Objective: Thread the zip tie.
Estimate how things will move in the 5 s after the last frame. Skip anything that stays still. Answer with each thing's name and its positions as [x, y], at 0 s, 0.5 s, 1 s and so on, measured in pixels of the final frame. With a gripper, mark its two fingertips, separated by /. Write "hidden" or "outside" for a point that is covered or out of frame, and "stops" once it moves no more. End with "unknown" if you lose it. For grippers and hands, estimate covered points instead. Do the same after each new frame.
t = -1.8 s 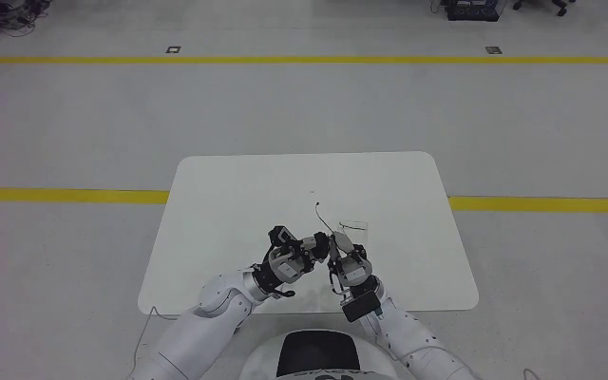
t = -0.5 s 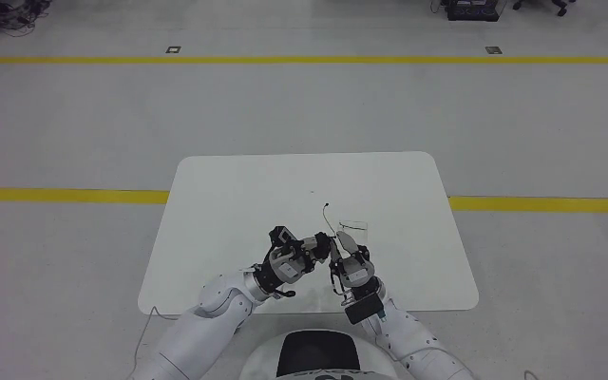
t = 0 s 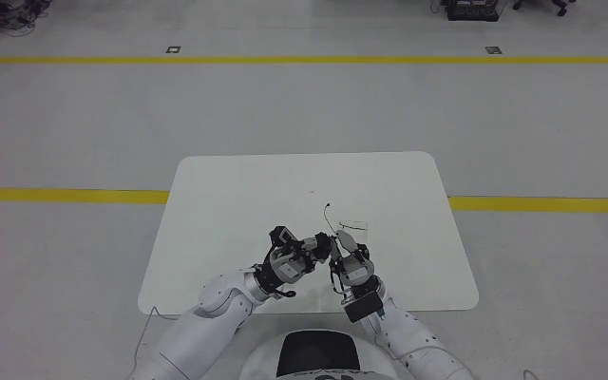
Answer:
black zip tie: [319, 244] [320, 244] [320, 244] [320, 244] [319, 244] [316, 242] [313, 239] [311, 236] stops
robot's left gripper: [329, 239]/[329, 238] [330, 239]/[329, 239] [330, 239]/[329, 239] [330, 239]/[330, 239] [329, 238]/[329, 238] [321, 234]/[321, 233] [324, 234]/[324, 234] [318, 229]/[318, 228] stops
robot's right gripper: [332, 235]/[336, 233] [332, 234]/[336, 232] [332, 233]/[335, 231] [332, 232]/[333, 232] [334, 234]/[335, 233] [335, 247]/[367, 224] [333, 248]/[382, 206] [325, 238]/[369, 194] [319, 221]/[353, 188] [321, 221]/[351, 193] [322, 217]/[336, 205]

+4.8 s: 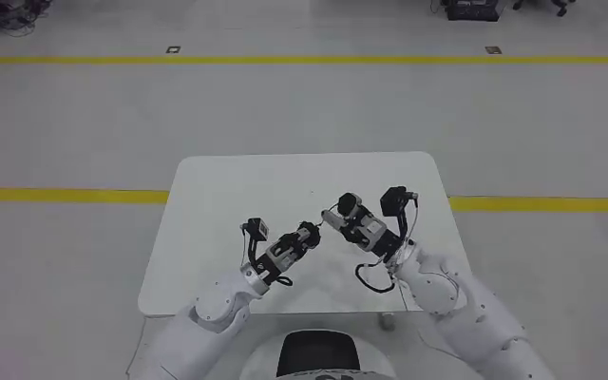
black zip tie: [330, 210] [332, 212] [334, 215] [333, 217] [332, 219] [330, 219] [330, 218] [327, 214] [318, 203] [309, 192] [313, 190]
black zip tie: [308, 235] [309, 236] [310, 237] [312, 238] [313, 239] [312, 236] [309, 234] [307, 231] [299, 223] [291, 215] [296, 215]
robot's left gripper: [315, 227]/[315, 226] [317, 230]/[317, 229] [317, 230]/[317, 230] [319, 232]/[319, 231] [322, 233]/[322, 233] [320, 230]/[320, 229] [315, 225]/[315, 225] [314, 223]/[313, 223] [304, 212]/[303, 212] [297, 207]/[297, 206] [305, 210]/[304, 210]
robot's right gripper: [321, 217]/[342, 199] [323, 217]/[333, 208] [327, 213]/[327, 213] [325, 216]/[325, 215] [322, 218]/[322, 218] [322, 215]/[322, 215] [323, 217]/[323, 217] [324, 217]/[326, 216] [330, 235]/[360, 206] [332, 236]/[381, 196] [328, 241]/[376, 200]

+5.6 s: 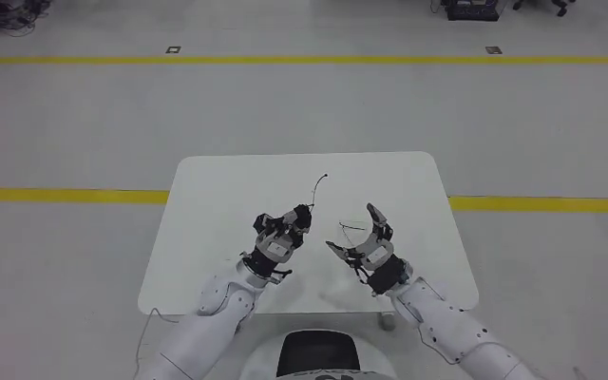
black zip tie: [315, 188] [319, 190] [319, 193] [320, 194] [320, 198] [317, 204] [314, 206] [318, 208] [320, 210] [324, 211] [328, 210]
robot's right gripper: [324, 246]/[372, 202] [316, 241]/[359, 199] [313, 227]/[341, 199] [311, 223]/[335, 199] [310, 221]/[332, 199] [316, 211]/[324, 204] [321, 209]/[322, 208] [324, 210]/[324, 209] [329, 209]/[329, 209] [335, 208]/[335, 208] [338, 206]/[339, 206]

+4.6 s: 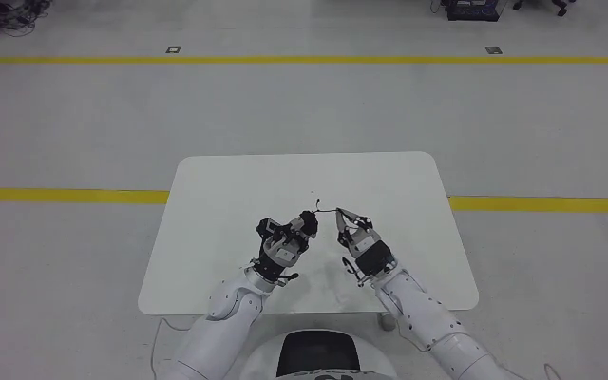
black zip tie: [325, 211] [329, 210] [333, 209] [333, 209] [330, 213] [328, 218] [330, 219] [329, 218] [328, 219] [327, 221] [326, 224]
robot's right gripper: [335, 208]/[336, 207] [339, 206]/[340, 206] [345, 204]/[345, 204] [346, 203]/[347, 203] [338, 209]/[339, 209] [332, 221]/[337, 215] [327, 238]/[368, 197] [322, 224]/[345, 198] [318, 219]/[331, 202] [319, 213]/[320, 213] [310, 222]/[311, 222]

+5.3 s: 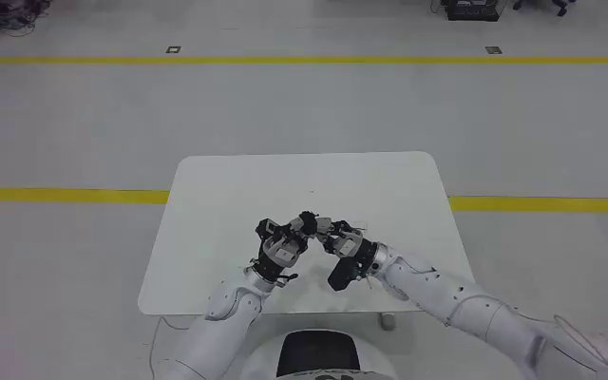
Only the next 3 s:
black zip tie: [325, 225] [327, 226] [325, 225] [317, 216] [313, 208] [319, 214] [317, 215]
black zip tie: [305, 221] [306, 221] [302, 218] [292, 213] [287, 210] stops
robot's left gripper: [313, 214]/[312, 214] [315, 215]/[314, 215] [308, 210]/[308, 210] [299, 205]/[299, 205] [295, 204]/[295, 204] stops
robot's right gripper: [309, 223]/[309, 223] [312, 225]/[312, 224] [320, 225]/[321, 224] [338, 222]/[339, 221] [354, 221]/[381, 197] [377, 229]/[412, 189] [377, 229]/[411, 190]

